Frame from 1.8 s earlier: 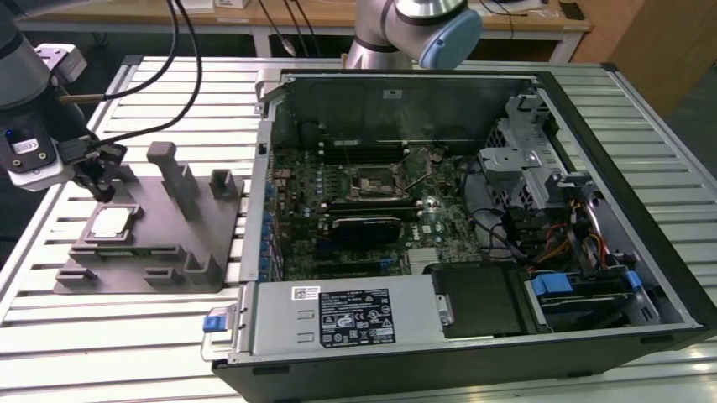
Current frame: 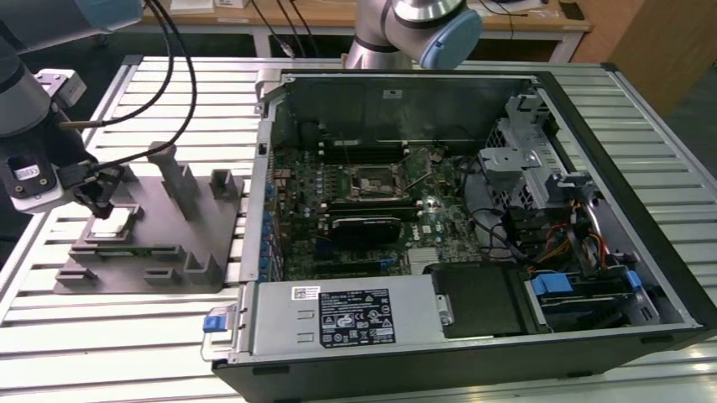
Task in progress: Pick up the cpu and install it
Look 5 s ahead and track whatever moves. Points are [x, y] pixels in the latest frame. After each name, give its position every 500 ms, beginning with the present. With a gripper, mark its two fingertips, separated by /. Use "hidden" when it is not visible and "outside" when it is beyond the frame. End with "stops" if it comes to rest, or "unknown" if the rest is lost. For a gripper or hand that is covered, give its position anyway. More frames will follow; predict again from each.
gripper: [112, 218]/[112, 218] [114, 221]/[114, 221] [115, 224]/[114, 224] [115, 225]/[114, 225] [116, 225]/[113, 225] [122, 225]/[107, 224] [129, 225]/[99, 223] [133, 224]/[94, 222] stops

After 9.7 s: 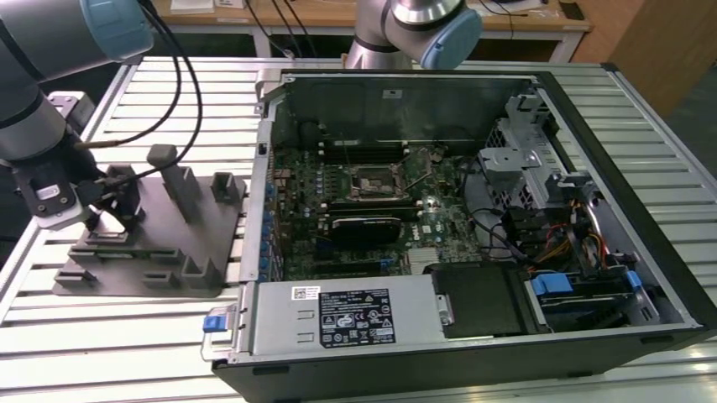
silver square CPU: [111, 224] [108, 220] [105, 216] [103, 212] [98, 207] [92, 200] [87, 194] [82, 188] [75, 180] [68, 172] [61, 163]
gripper: [135, 229]/[105, 229] [134, 228]/[104, 229] [132, 225]/[101, 225] [129, 221]/[97, 221] [125, 216]/[93, 217] [121, 211]/[89, 212] [117, 205]/[83, 206] [112, 199]/[77, 199] [106, 192]/[71, 192] [100, 184]/[64, 185] [93, 175]/[56, 175]

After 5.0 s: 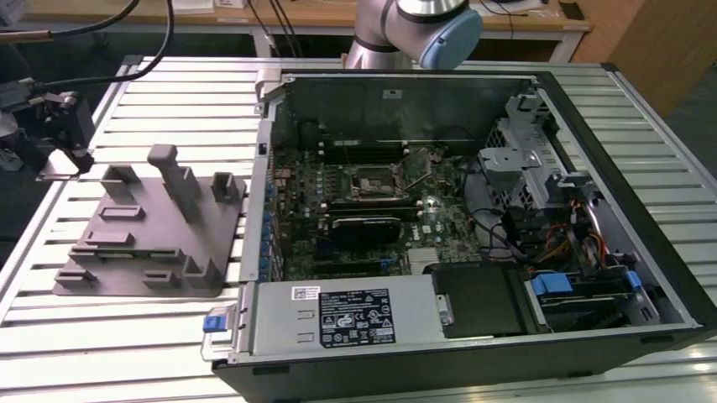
silver square CPU: [61, 163] [52, 154] [44, 145] [36, 135] [28, 125] [21, 114] [13, 105] [7, 97] [2, 89] [0, 83] [0, 79]
gripper: [93, 175]/[56, 175] [87, 166]/[49, 167] [81, 158]/[42, 158] [74, 149]/[34, 149] [67, 139]/[25, 139] [60, 130]/[17, 130] [54, 121]/[11, 122] [49, 114]/[4, 114] [44, 108]/outside [40, 101]/outside [36, 96]/outside

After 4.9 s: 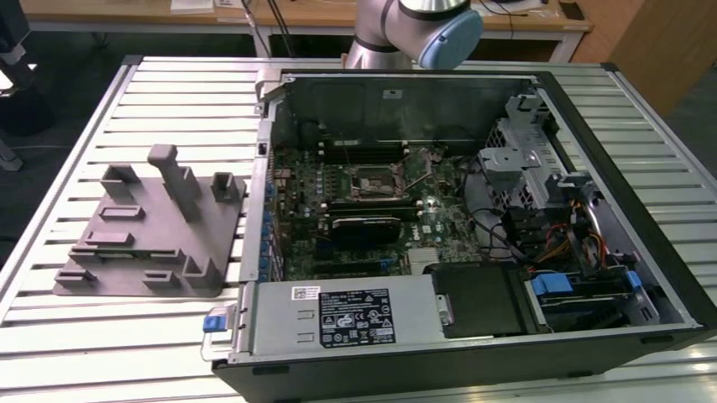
silver square CPU: [0, 79] [0, 77] [0, 74] [0, 73] [6, 72] [15, 72] [25, 72] [35, 72] [46, 72] [59, 72] [74, 72]
gripper: [37, 97]/outside [33, 91]/outside [32, 91]/outside [39, 91]/outside [49, 91]/[2, 91] [59, 91]/[13, 91] [69, 91]/[23, 91] [79, 91]/[33, 91] [89, 91]/[43, 91] [100, 91]/[54, 91] [114, 91]/[68, 91]

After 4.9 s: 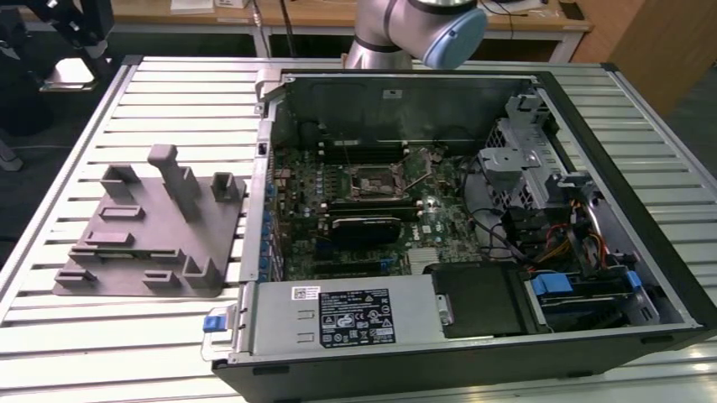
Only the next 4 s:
silver square CPU: [71, 72] [87, 72] [105, 72] [124, 72] [143, 72] [159, 72] [174, 72] [188, 72] [198, 72]
gripper: [111, 91]/[66, 91] [127, 91]/[81, 91] [144, 91]/[98, 91] [160, 90]/[115, 91] [178, 90]/[133, 91] [193, 90]/[149, 91] [208, 90]/[163, 90] [221, 90]/[177, 90] [233, 90]/[189, 90]

